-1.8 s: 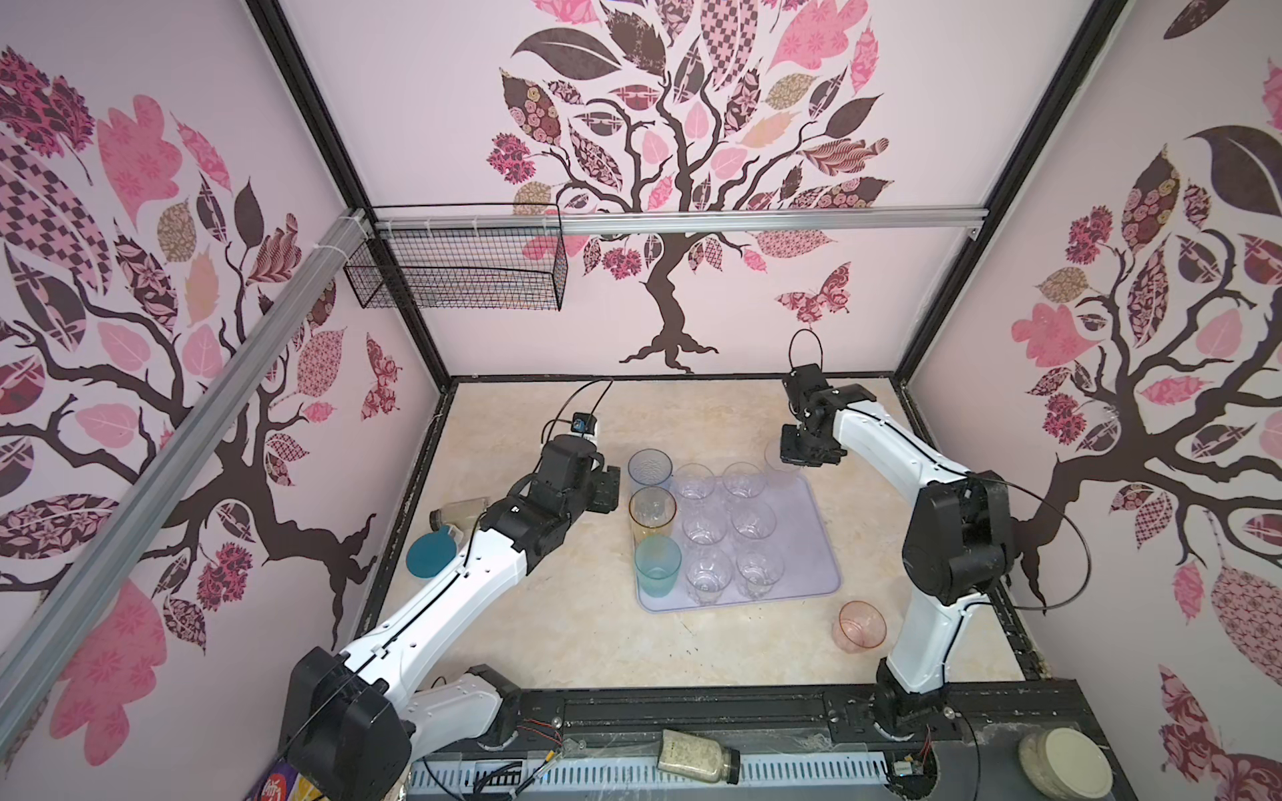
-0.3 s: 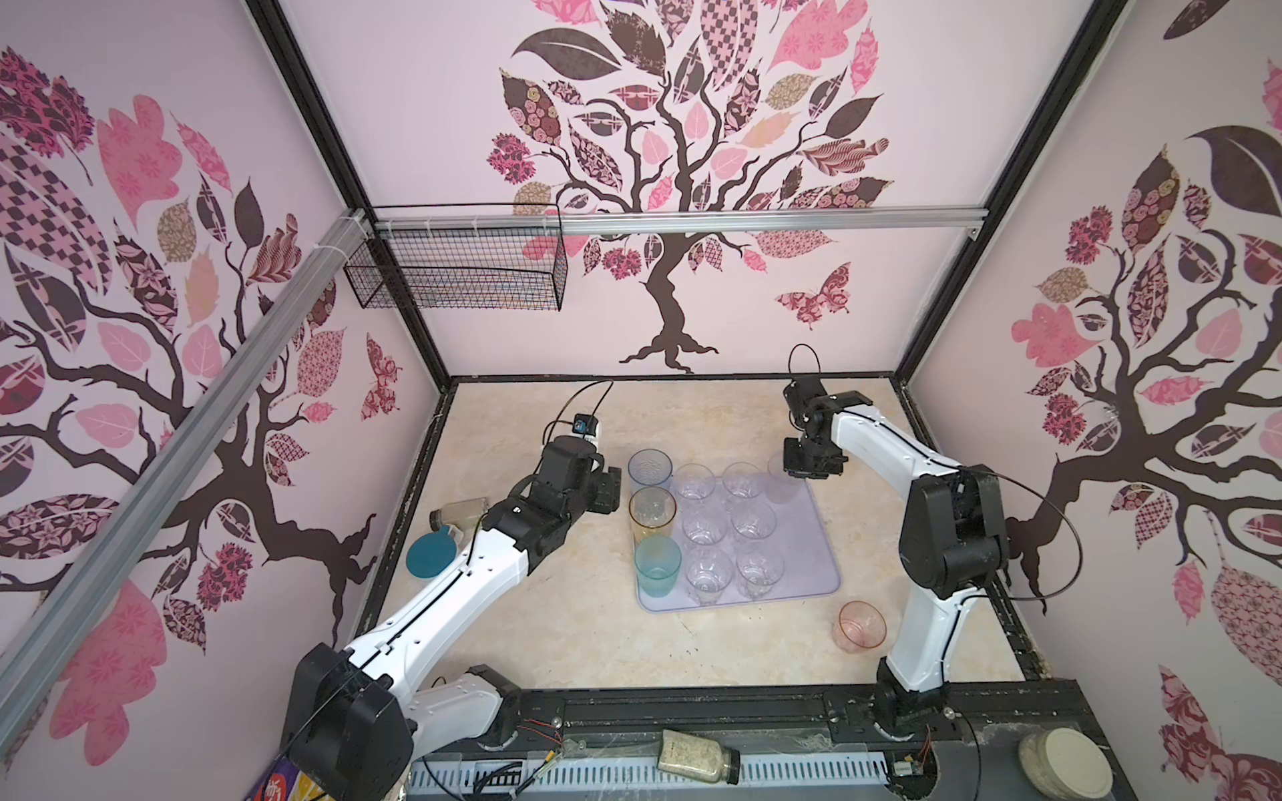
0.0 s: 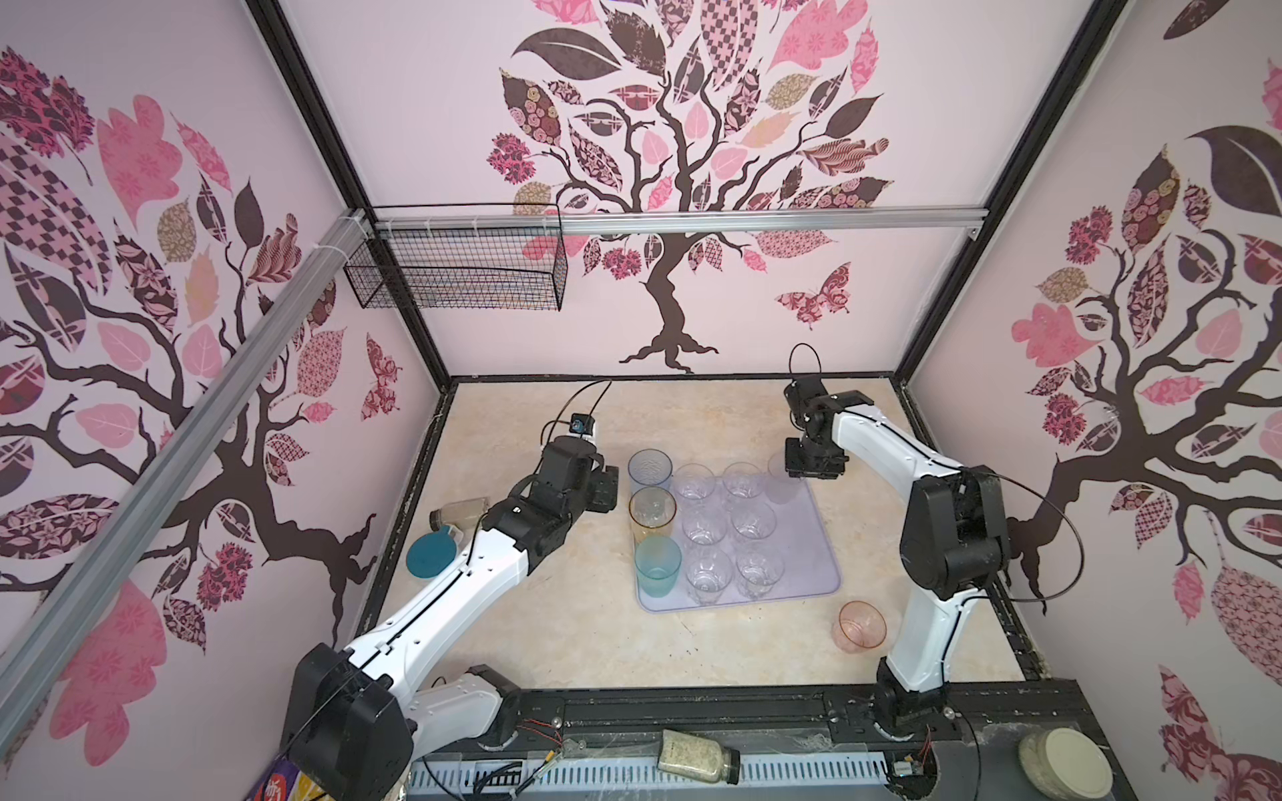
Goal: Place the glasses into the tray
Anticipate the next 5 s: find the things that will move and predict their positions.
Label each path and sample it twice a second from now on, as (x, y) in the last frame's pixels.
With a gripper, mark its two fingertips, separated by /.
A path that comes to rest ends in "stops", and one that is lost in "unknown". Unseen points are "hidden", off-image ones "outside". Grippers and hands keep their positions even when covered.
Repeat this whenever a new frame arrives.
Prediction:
frosted clear glass: hidden (929, 605) (929, 605) (929, 605) (926, 601) (907, 579) (882, 561) (849, 547) (816, 532) (800, 523) (797, 521)
robot's left gripper: (579, 467)/(615, 472) (587, 460)/(624, 469) (636, 460)/(673, 473) (608, 466)/(650, 481) (605, 468)/(648, 483) (604, 468)/(647, 483) (596, 467)/(638, 480) stops
robot's right gripper: (798, 473)/(819, 475) (810, 457)/(839, 461) (849, 533)/(891, 542) (892, 554)/(934, 581) (890, 565)/(921, 592) (882, 563)/(890, 571) (866, 531)/(868, 532) (844, 504)/(846, 505) (794, 521)/(796, 521) (781, 517)/(784, 517) (776, 516)/(784, 516)

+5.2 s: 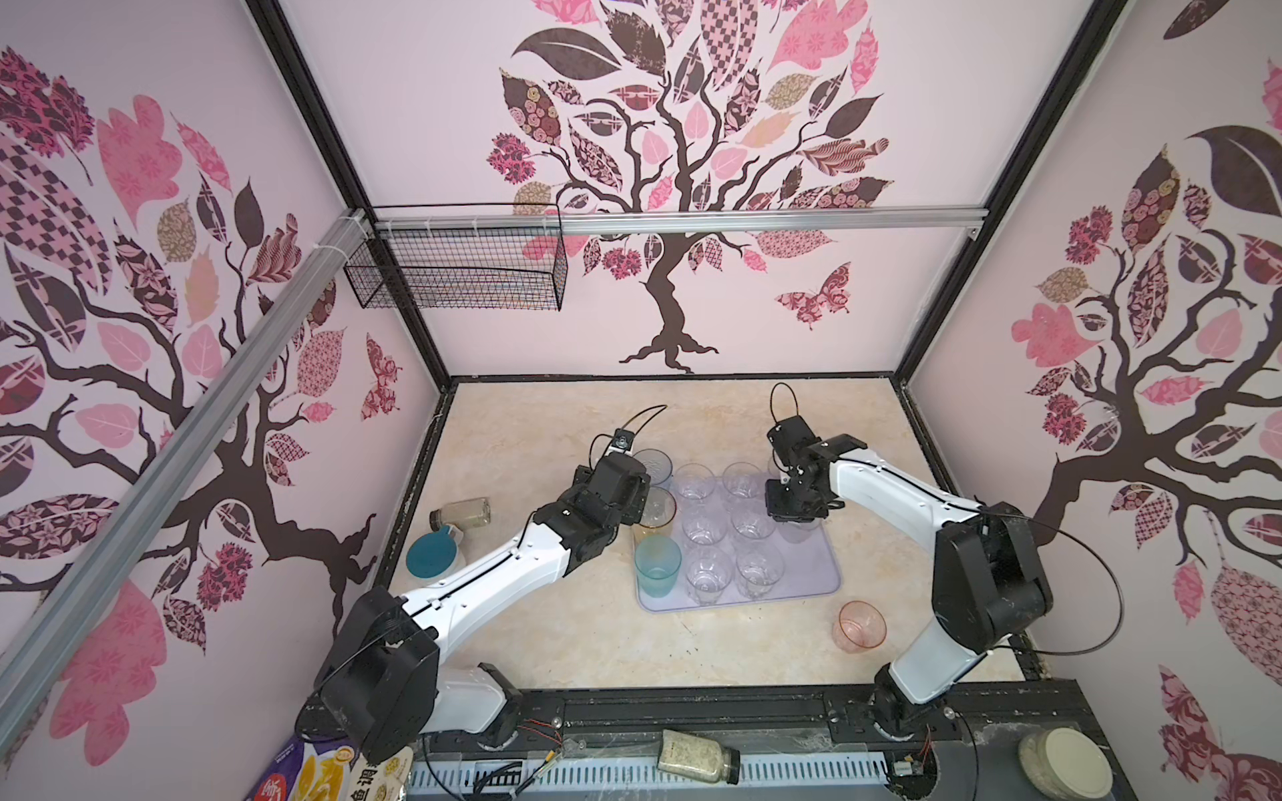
pink glass: (859, 627) (859, 627) (859, 627) (857, 625) (854, 618) (858, 587) (837, 566) (815, 560) stops
robot's left gripper: (595, 473)/(635, 485) (582, 464)/(624, 472) (627, 470)/(666, 485) (655, 478)/(694, 500) (655, 478)/(694, 500) (645, 472)/(684, 494) (615, 466)/(656, 484) (600, 473)/(643, 489) (600, 474)/(643, 489) (586, 472)/(630, 485) (499, 470)/(546, 457)
robot's right gripper: (776, 516)/(786, 516) (790, 507)/(814, 509) (825, 578)/(853, 582) (829, 614)/(849, 618) (826, 612)/(834, 614) (833, 584)/(836, 585) (805, 549)/(808, 550) (792, 558)/(795, 559) (791, 561)/(799, 563) (793, 520)/(812, 523) (860, 460)/(901, 481)

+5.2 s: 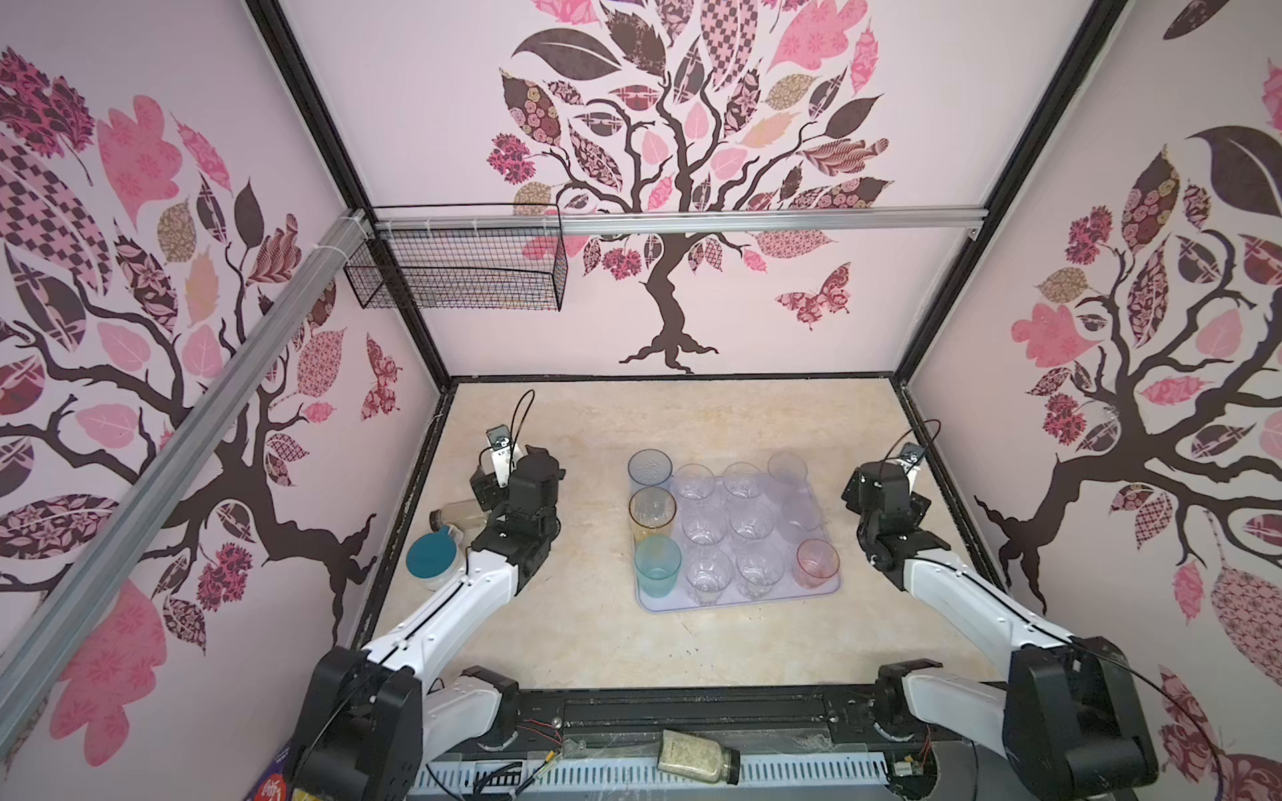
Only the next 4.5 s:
robot's left gripper: (482, 467)/(527, 449) (462, 493)/(504, 476) (481, 482)/(523, 472) stops
robot's right gripper: (865, 474)/(908, 494) (864, 479)/(906, 497) (853, 480)/(897, 497) (839, 475)/(887, 489) stops

